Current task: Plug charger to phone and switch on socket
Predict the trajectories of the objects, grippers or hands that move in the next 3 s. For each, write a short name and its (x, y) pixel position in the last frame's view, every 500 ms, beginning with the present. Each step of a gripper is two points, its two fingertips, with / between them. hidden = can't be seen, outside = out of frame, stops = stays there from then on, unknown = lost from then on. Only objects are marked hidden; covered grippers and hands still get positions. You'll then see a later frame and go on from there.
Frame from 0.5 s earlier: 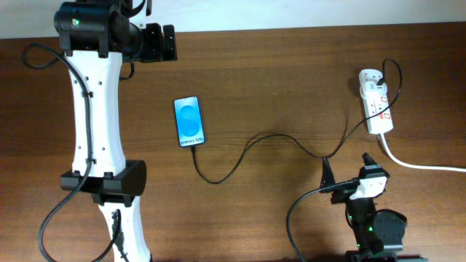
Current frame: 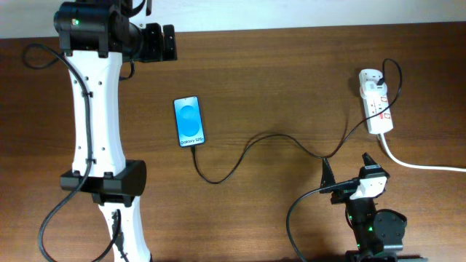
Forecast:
robot's left gripper: (133, 54)/(173, 50) (120, 59)/(163, 55) (120, 101)/(164, 108) (117, 156)/(159, 159) (124, 164)/(164, 168) stops

